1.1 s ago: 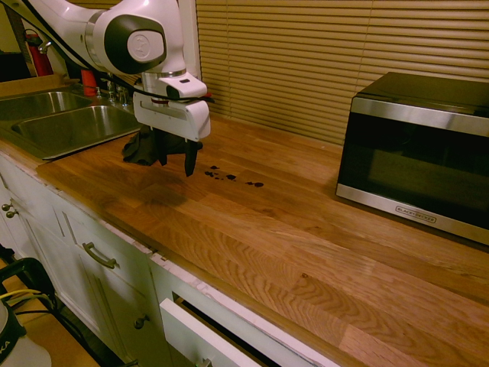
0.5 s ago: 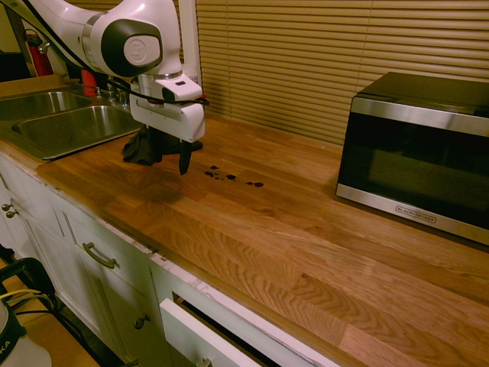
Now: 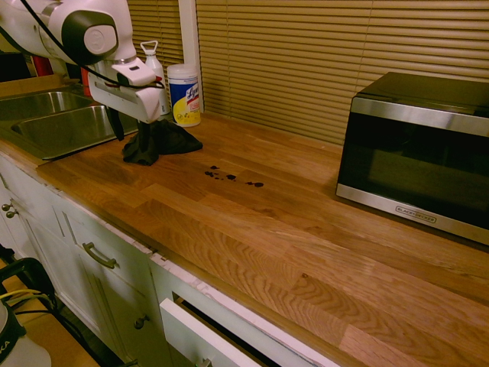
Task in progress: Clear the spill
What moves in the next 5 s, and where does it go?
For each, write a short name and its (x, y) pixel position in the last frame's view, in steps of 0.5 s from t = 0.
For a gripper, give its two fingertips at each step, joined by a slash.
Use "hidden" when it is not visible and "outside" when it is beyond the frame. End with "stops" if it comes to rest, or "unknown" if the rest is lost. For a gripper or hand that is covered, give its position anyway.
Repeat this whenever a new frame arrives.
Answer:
dark cloth: (160, 141) (160, 141) (160, 141) (160, 141) (160, 141) (160, 141) (169, 145) (190, 151) (218, 159) (250, 170) (261, 174)
robot gripper: (121, 141)/(144, 152) (112, 117)/(132, 128) (134, 117)/(152, 125) (143, 124)/(160, 131) (151, 130)/(166, 136) (154, 131)/(165, 135) (165, 132)/(174, 136) (189, 137)/(197, 141) (217, 144)/(227, 148) (250, 153)/(261, 158) (258, 155)/(268, 159)

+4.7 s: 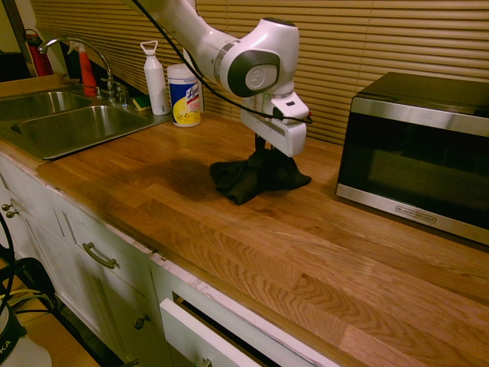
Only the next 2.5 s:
dark cloth: (260, 174) (261, 174) (205, 154) (172, 146) (166, 143) (163, 142)
robot gripper: (261, 157)/(271, 161) (256, 154)/(267, 158) (196, 138)/(206, 142) (164, 132)/(174, 136) (156, 130)/(166, 134) (152, 129)/(162, 133)

